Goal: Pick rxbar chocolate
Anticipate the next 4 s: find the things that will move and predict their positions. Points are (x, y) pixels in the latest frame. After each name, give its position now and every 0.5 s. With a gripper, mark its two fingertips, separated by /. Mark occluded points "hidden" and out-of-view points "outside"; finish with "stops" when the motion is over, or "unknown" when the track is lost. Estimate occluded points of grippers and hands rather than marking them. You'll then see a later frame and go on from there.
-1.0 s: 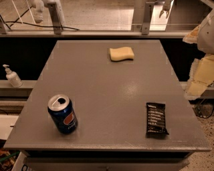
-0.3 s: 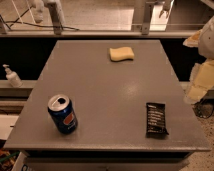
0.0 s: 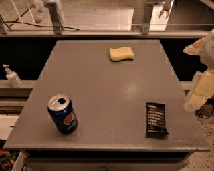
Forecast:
black chocolate rxbar: (156, 119) (156, 119) (156, 119) (156, 119) (156, 119) (156, 118) (156, 117) (156, 117) (160, 106)
robot gripper: (184, 51)/(187, 109) (181, 62)/(187, 120) (176, 71)/(183, 126) (171, 79)/(178, 133) (167, 87)/(174, 140) (163, 93)/(169, 142) (160, 98)/(164, 136) (157, 102)/(159, 129) (159, 93)/(162, 117)

